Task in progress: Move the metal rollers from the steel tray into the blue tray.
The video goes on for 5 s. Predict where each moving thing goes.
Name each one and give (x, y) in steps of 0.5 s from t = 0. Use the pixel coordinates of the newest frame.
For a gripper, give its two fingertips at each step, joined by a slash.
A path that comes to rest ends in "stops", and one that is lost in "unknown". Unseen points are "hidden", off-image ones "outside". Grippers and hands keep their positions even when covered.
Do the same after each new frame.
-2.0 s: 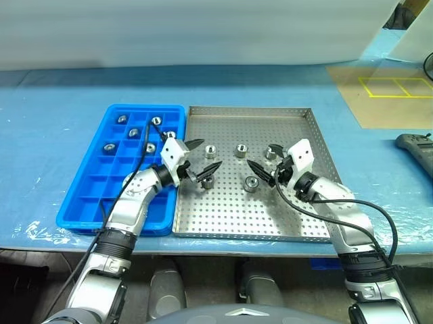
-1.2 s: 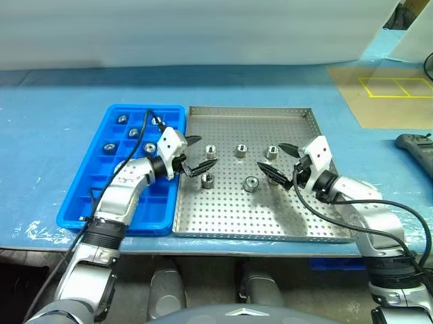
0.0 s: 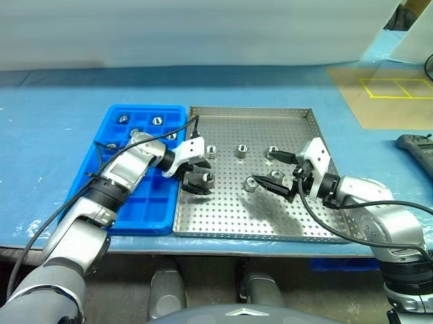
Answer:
metal roller: (208, 181) (208, 181) (208, 181) (207, 184) (206, 171) (174, 161) (143, 157) (129, 157) (119, 165) (120, 166) (123, 168)
metal roller: (210, 152) (210, 152) hidden hidden (210, 152) (212, 152) (217, 152) (223, 152) (230, 151) stops
metal roller: (251, 184) (251, 184) (251, 184) (251, 184) (251, 184) (252, 185) (256, 186) (261, 187) (269, 189) stops
left gripper: (211, 167)/(212, 193) (214, 169)/(214, 194) (212, 175)/(211, 190) (210, 176)/(210, 191) (209, 163)/(210, 178) (175, 154)/(180, 166) (143, 149)/(150, 161) (128, 151)/(137, 161) (117, 160)/(127, 168) (117, 160)/(129, 168) (120, 161)/(133, 169)
right gripper: (268, 153)/(252, 176) (268, 153)/(251, 175) (268, 152)/(251, 174) (268, 150)/(250, 173) (260, 147)/(244, 171) (244, 149)/(231, 174) (231, 148)/(221, 174) (219, 151)/(211, 177) stops

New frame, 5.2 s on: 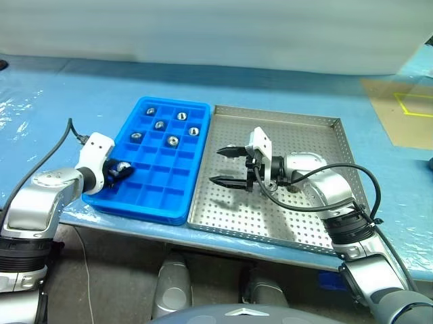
metal roller: (124, 168) (115, 168) (108, 169) hidden hidden hidden hidden (102, 172) (101, 173) (99, 174) hidden
metal roller: (230, 151) (227, 151) (226, 151) (223, 151) (220, 151) (220, 151) (220, 151) (220, 151) (220, 151) (222, 148) (212, 141)
metal roller: (269, 188) (266, 187) (264, 187) (261, 187) (258, 187) stops
left gripper: (120, 161)/(134, 169) (125, 149)/(149, 162) (137, 132)/(161, 145) (165, 131)/(183, 146) (194, 128)/(210, 144) (208, 129)/(219, 146) (216, 135)/(223, 154) (217, 141)/(222, 161) (218, 142)/(223, 159) (219, 141)/(223, 152) (208, 135)/(214, 144)
right gripper: (216, 152)/(209, 179) (220, 150)/(212, 176) (224, 148)/(214, 174) (235, 146)/(222, 170) (246, 145)/(230, 168) (250, 148)/(234, 169) (254, 156)/(238, 175) (255, 158)/(239, 177) (256, 158)/(238, 177) (255, 156)/(237, 175) (249, 152)/(233, 172)

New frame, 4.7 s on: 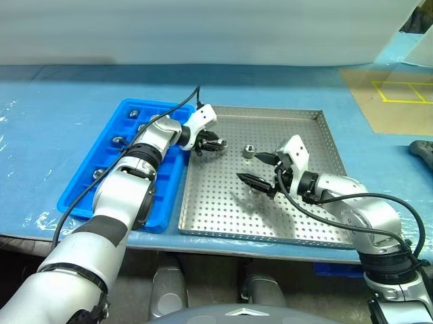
metal roller: (222, 145) (203, 137) (184, 128) (160, 136) (145, 144) (143, 147) (142, 152) (142, 157) hidden hidden hidden
metal roller: (257, 185) (257, 185) (258, 186) (259, 186) (268, 188) (269, 189) (269, 189) (269, 189) (265, 187) (261, 186) (259, 185)
left gripper: (219, 138)/(223, 148) (199, 131)/(205, 140) (178, 124)/(188, 133) (153, 133)/(166, 139) (136, 142)/(150, 147) (134, 145)/(149, 150) (132, 149)/(153, 153) (130, 154)/(156, 155) (170, 129)/(193, 135) (210, 121)/(229, 132) (234, 133)/(243, 150)
right gripper: (254, 155)/(237, 174) (245, 149)/(229, 169) (236, 143)/(221, 164) (225, 144)/(212, 166) (218, 148)/(208, 171) (218, 148)/(208, 171) (219, 148)/(209, 170) (220, 148)/(210, 170) (231, 141)/(217, 163) (250, 141)/(233, 161) (262, 145)/(243, 164)

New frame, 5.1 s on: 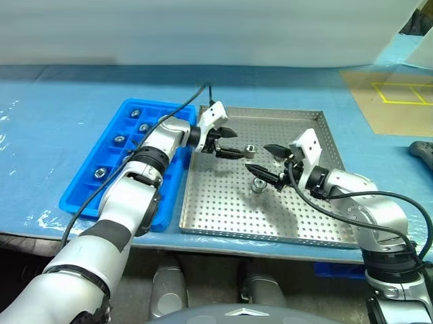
metal roller: (100, 173) (98, 175) (95, 176) (95, 177) (93, 179) (91, 180) (89, 181) (95, 177) (100, 174) hidden (113, 165)
metal roller: (249, 151) (247, 151) (246, 151) (246, 151) (245, 151) (243, 150) (243, 148) (227, 136) (212, 124) (197, 128) (171, 143)
metal roller: (258, 185) (257, 185) (255, 184) (255, 184) (254, 184) (253, 184) (252, 184) (256, 185) (261, 187) (266, 188) (270, 189)
left gripper: (237, 136)/(245, 155) (237, 134)/(248, 154) (238, 133)/(248, 154) (237, 140)/(252, 154) (238, 142)/(250, 157) (238, 143)/(248, 156) (238, 142)/(246, 154) (222, 131)/(232, 141) (206, 120)/(217, 128) (189, 124)/(203, 134) (162, 141)/(178, 149)
right gripper: (264, 146)/(245, 165) (269, 149)/(249, 167) (273, 151)/(252, 168) (275, 154)/(252, 169) (278, 158)/(256, 173) (281, 163)/(259, 177) (284, 167)/(261, 180) (263, 151)/(243, 166) (242, 135)/(225, 153) (223, 131)/(210, 151) (208, 131)/(200, 156)

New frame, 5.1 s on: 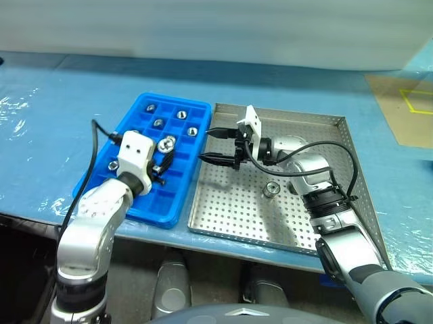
metal roller: (113, 165) (121, 161) (127, 159) (127, 159) (124, 161) (122, 163) hidden (102, 173) stops
metal roller: hidden (148, 152) (154, 150) (153, 150) (150, 151) (148, 152) (150, 151) hidden hidden hidden (126, 160)
metal roller: (166, 146) (136, 171) (121, 178) (126, 177) (126, 181) (129, 188) hidden hidden hidden hidden hidden
metal roller: (271, 190) (277, 192) (281, 193) (280, 193) (278, 192) (276, 191) (270, 188) (259, 184) (257, 183) stops
left gripper: (156, 144)/(173, 152) (127, 172)/(145, 175) (112, 179)/(131, 180) (116, 178)/(135, 180) (115, 178)/(137, 181) (113, 167)/(150, 171) (158, 133)/(187, 143) (205, 129)/(225, 147) (216, 135)/(231, 159) (218, 140)/(231, 165) (218, 143)/(230, 169)
right gripper: (205, 132)/(198, 157) (202, 134)/(196, 159) (200, 135)/(195, 160) (200, 134)/(194, 159) (201, 134)/(194, 159) (203, 133)/(197, 157) (230, 132)/(217, 153) (265, 144)/(247, 160) (269, 159)/(254, 176) (264, 170)/(250, 188) (262, 174)/(248, 191)

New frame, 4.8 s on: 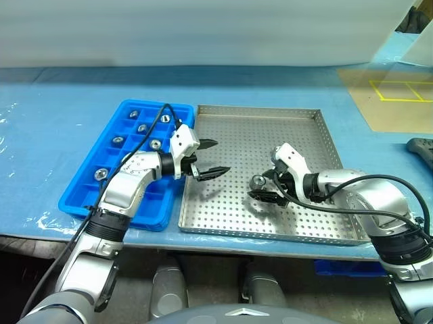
metal roller: (257, 183) (257, 176) (251, 167) (254, 150) (261, 132) (266, 120) stops
right gripper: (262, 175)/(248, 193) (262, 173)/(248, 189) (262, 165)/(250, 179) (257, 159)/(245, 170) (257, 151)/(244, 160) (260, 144)/(246, 153) (269, 129)/(255, 137) (274, 123)/(262, 135) (288, 135)/(273, 145) (293, 153)/(278, 162) (291, 166)/(276, 177)

